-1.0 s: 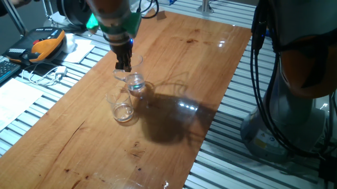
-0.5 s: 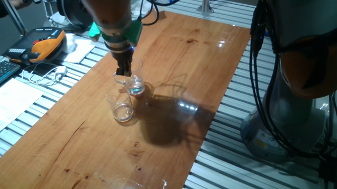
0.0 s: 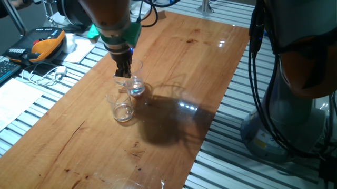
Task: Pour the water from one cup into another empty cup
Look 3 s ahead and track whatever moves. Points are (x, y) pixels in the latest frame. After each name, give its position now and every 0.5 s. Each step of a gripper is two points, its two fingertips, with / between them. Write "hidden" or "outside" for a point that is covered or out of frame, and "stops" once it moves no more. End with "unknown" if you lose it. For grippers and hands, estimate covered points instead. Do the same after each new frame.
gripper: (128, 76)/(128, 75) (127, 76)/(128, 75) (126, 76)/(127, 74) (124, 74)/(125, 72) (119, 69)/(119, 68) (120, 61)/(120, 61) (119, 63)/(119, 63)

